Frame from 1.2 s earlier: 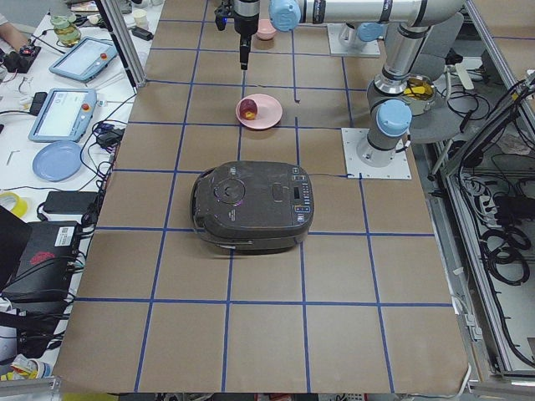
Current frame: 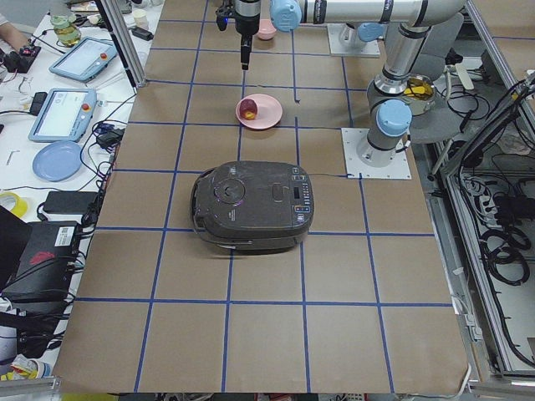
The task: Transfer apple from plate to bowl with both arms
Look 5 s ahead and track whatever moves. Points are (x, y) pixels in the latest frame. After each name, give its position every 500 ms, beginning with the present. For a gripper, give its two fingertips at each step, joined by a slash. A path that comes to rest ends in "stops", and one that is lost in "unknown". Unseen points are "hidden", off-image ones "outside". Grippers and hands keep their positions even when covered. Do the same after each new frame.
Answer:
left gripper: (245, 69)/(245, 65) (245, 69)/(245, 65) (245, 69)/(245, 65) (245, 69)/(245, 65) (242, 78)/(242, 74) (242, 94)/(242, 89) (246, 109)/(246, 102) (248, 115)/(248, 107) (248, 116)/(248, 108) (246, 112)/(246, 105) (243, 107)/(243, 99)
right gripper: outside outside outside outside outside outside (261, 25)/(261, 21) (264, 30)/(264, 26) (258, 34)/(258, 31) (258, 42)/(258, 39) (260, 52)/(260, 48)

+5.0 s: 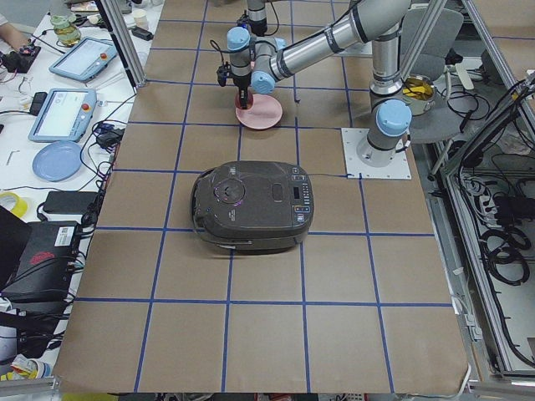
red apple: (244, 100) (247, 85) (251, 70) (257, 58) (260, 58) stops
left gripper: (243, 107)/(243, 99) (247, 92)/(247, 84) (251, 76)/(251, 69) (259, 65)/(259, 58) (262, 64)/(262, 57) (262, 64)/(262, 58) (259, 64)/(259, 57) (256, 63)/(256, 57) (251, 63)/(251, 57) (246, 63)/(246, 57) (242, 63)/(242, 58)
right gripper: (260, 52)/(260, 48) (260, 49)/(260, 45) (260, 46)/(260, 42) (259, 38)/(259, 33) outside outside outside outside outside outside outside

